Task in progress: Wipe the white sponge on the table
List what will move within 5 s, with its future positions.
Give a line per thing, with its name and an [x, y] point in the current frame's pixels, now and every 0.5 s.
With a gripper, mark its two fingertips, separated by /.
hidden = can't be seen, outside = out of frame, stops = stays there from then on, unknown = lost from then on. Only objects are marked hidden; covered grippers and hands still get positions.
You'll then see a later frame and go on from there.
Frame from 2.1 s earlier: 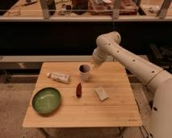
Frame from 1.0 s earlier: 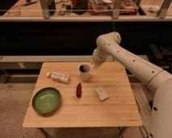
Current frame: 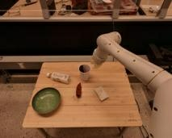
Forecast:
robot's right gripper: [94, 69]/[90, 61] [95, 69]/[91, 60] [97, 69]/[93, 61] [96, 74]/[92, 65] [97, 73]/[93, 64] [97, 77]/[94, 68] [98, 78]/[95, 69] [98, 78]/[95, 69] [97, 79]/[93, 71] [100, 81]/[97, 72] [97, 87]/[91, 72]

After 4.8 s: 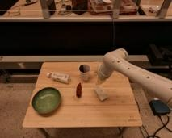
white sponge: [102, 94] [102, 94] [102, 94] [102, 94] [102, 94] [101, 93] [100, 90] [100, 88] [101, 86] [102, 84] [104, 85]
robot's right gripper: [98, 84]/[94, 73] [100, 90]/[93, 75] [105, 96]/[100, 81] [103, 99]/[102, 83] [103, 99]/[103, 83] [103, 100]/[103, 85] [103, 94]/[103, 87] [101, 92]/[100, 85] [100, 88]/[99, 81] [101, 88]/[100, 82] [102, 89]/[101, 82]

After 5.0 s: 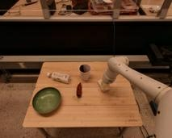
white sponge: [104, 85] [103, 85] [103, 85] [102, 85] [101, 86] [101, 86] [100, 86] [99, 85] [97, 84] [98, 84] [108, 88]
robot's right gripper: [102, 89]/[101, 82] [102, 87]/[101, 80] [103, 87]/[102, 77] [105, 88]/[104, 74] [104, 90]/[104, 76] [102, 88]/[101, 79] [99, 87]/[98, 80] [96, 87]/[95, 80] [95, 86]/[94, 80] [95, 85]/[95, 84] [103, 89]/[103, 88]

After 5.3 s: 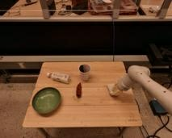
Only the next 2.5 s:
white sponge: [114, 90] [121, 86] [109, 86] [98, 85] [100, 87] [112, 98]
robot's right gripper: [110, 90]/[110, 89] [119, 88]/[119, 87] [111, 84]/[111, 83] [97, 87]/[97, 86] [97, 87]/[96, 87] [110, 97]/[110, 96]

